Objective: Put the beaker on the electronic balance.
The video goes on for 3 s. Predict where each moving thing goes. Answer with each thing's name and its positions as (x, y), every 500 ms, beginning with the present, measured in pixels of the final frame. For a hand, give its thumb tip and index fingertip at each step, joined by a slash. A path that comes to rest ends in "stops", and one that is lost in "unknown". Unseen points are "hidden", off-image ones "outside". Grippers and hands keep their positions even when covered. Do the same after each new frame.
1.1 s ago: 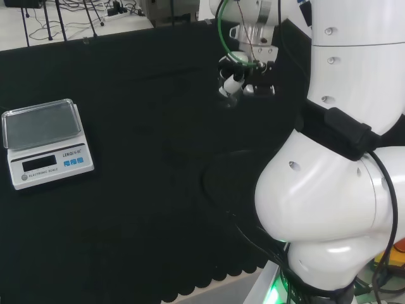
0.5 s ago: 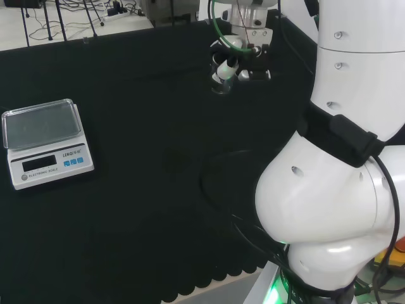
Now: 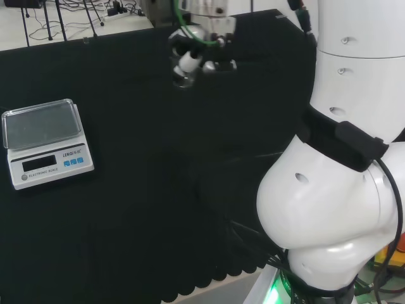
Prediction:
clear glass beaker: (184, 69) (132, 76) (81, 84) (63, 100) (50, 115) stops
five-fingered robot hand: (177, 77)/(174, 53) (125, 85)/(120, 61) (74, 94)/(66, 69) (55, 110)/(45, 85) (40, 124)/(28, 97) (42, 128)/(22, 94) (39, 126)/(20, 85)

